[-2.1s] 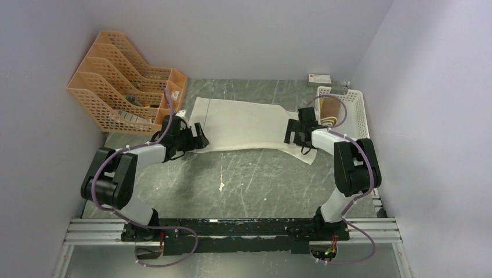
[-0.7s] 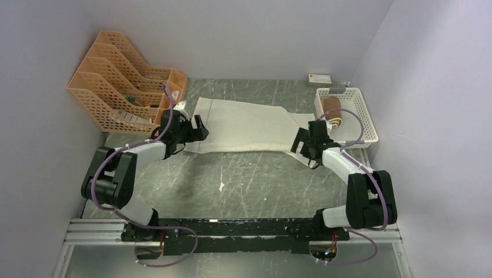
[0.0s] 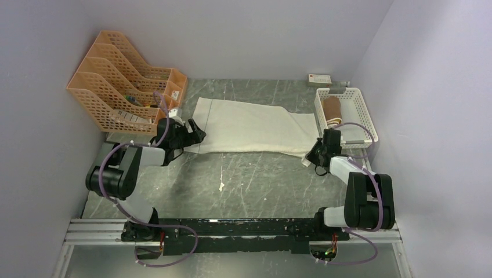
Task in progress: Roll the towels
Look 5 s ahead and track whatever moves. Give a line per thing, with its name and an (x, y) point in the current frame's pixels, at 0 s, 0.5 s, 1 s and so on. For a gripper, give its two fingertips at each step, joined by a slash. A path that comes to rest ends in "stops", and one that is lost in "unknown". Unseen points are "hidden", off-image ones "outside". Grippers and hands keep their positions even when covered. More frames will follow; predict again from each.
robot's left gripper: (191, 136)/(205, 133) (189, 136)/(203, 133) (205, 126)/(215, 122) (206, 129)/(217, 127) (199, 130)/(213, 127) (195, 143)/(210, 138) (178, 157)/(192, 148) (174, 145)/(189, 137) (192, 91)/(208, 89) (190, 102)/(203, 102) (193, 105)/(197, 105)
robot's right gripper: (307, 156)/(309, 158) (316, 163)/(317, 164) (316, 163)/(321, 167) (310, 139)/(317, 144) (308, 150)/(314, 155) (311, 153)/(316, 159) (318, 161)/(323, 168) (313, 148)/(322, 155) (294, 103)/(305, 106) (294, 110)/(305, 112) (298, 116)/(309, 118)

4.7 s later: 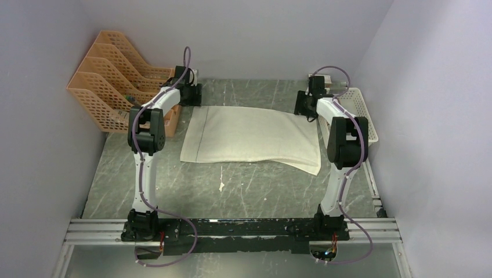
robot's left gripper: (191, 105)/(202, 106) (196, 105)/(196, 105) (190, 101)/(190, 101) (188, 99)/(188, 99) (188, 100)/(188, 100) (190, 89)/(190, 89) (192, 88)/(192, 88) (189, 103)/(189, 103) (188, 117)/(188, 117) (186, 123)/(186, 123) (186, 130)/(186, 130)
robot's right gripper: (296, 114)/(307, 116) (301, 113)/(312, 116) (304, 109)/(316, 112) (302, 113)/(311, 114) (304, 113)/(305, 113) (308, 102)/(309, 103) (315, 100)/(316, 100) (318, 110)/(319, 110) (318, 128)/(319, 129) (322, 139)/(323, 139) (322, 145)/(323, 145)

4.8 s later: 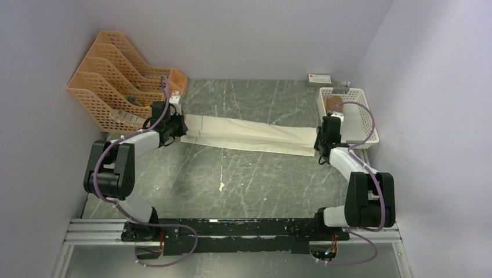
cream towel: (247, 135) (247, 135) (246, 136) (246, 137) (246, 137) (246, 137) (246, 137) (248, 136) (263, 138) (256, 137) (240, 136)
robot's left gripper: (186, 128)/(186, 128) (182, 130)/(182, 130) (177, 127)/(179, 127) (178, 105)/(195, 106) (201, 113)/(214, 112) (204, 116)/(216, 116) (204, 116)/(215, 117) (185, 124)/(196, 120) (181, 124)/(191, 118) stops
robot's right gripper: (322, 144)/(323, 144) (320, 146)/(321, 146) (316, 146)/(326, 149) (309, 121)/(330, 128) (296, 127)/(312, 134) (308, 142)/(321, 147) (310, 146)/(315, 149) (312, 146)/(313, 147) (335, 139)/(335, 140) (297, 107)/(297, 107) (227, 119)/(228, 119)

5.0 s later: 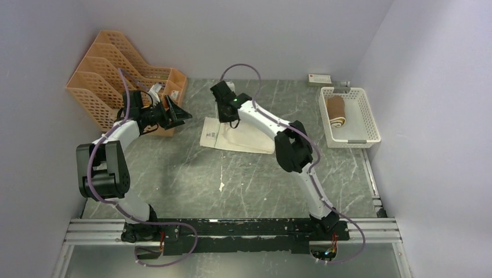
robot's left gripper: (184, 122)/(191, 116) (184, 121)/(190, 114) (183, 121)/(190, 114) (183, 124)/(192, 119) (215, 124)/(224, 122) (218, 132)/(224, 130) (218, 135)/(220, 134) (218, 129)/(220, 129) (243, 115)/(244, 114) (236, 108)/(240, 108) (180, 81)/(191, 77)
robot's right gripper: (225, 120)/(226, 120) (212, 127)/(212, 127) (201, 128)/(211, 127) (230, 115)/(246, 116) (263, 137)/(275, 140) (262, 140)/(269, 143) (265, 142)/(266, 142) (265, 150)/(265, 150) (240, 165)/(241, 166) (208, 153)/(219, 171) (220, 153)/(240, 140)

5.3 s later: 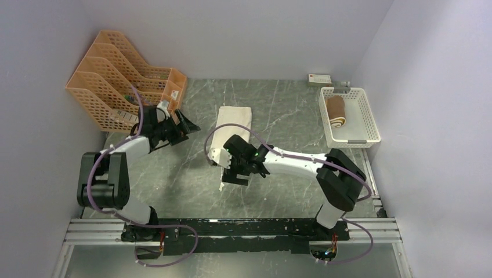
robot's left gripper: (189, 137)/(199, 128) (189, 152)/(200, 144) (189, 148)/(200, 140) (196, 152)/(207, 146) (206, 150)/(217, 144) (208, 150)/(218, 145) (211, 148)/(218, 145) stops
robot's right gripper: (238, 179)/(241, 157) (227, 168)/(227, 156) (228, 159)/(228, 158) (228, 156)/(228, 156) (230, 152)/(230, 152) (230, 151)/(231, 151) (231, 151)/(231, 150) (234, 140)/(237, 136) (222, 161)/(226, 143) (221, 153)/(224, 140) (226, 162)/(228, 149)

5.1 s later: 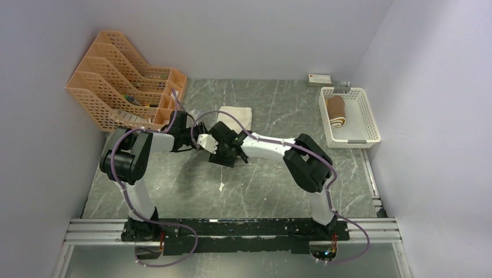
robot's left gripper: (214, 145)/(218, 144) (213, 145)/(218, 143) (201, 130)/(210, 126) (210, 144)/(218, 141) (215, 143)/(223, 139) (215, 141)/(223, 138) (217, 138)/(223, 135) (217, 137)/(224, 134) (217, 136)/(224, 134) (217, 136)/(223, 134) (205, 139)/(213, 135)
robot's right gripper: (227, 162)/(230, 149) (229, 155)/(230, 151) (229, 149)/(229, 148) (233, 135)/(233, 135) (231, 137)/(231, 137) (227, 142)/(227, 142) (224, 144)/(228, 141) (233, 146)/(246, 132) (214, 145)/(225, 128) (223, 149)/(229, 139) (225, 144)/(226, 143)

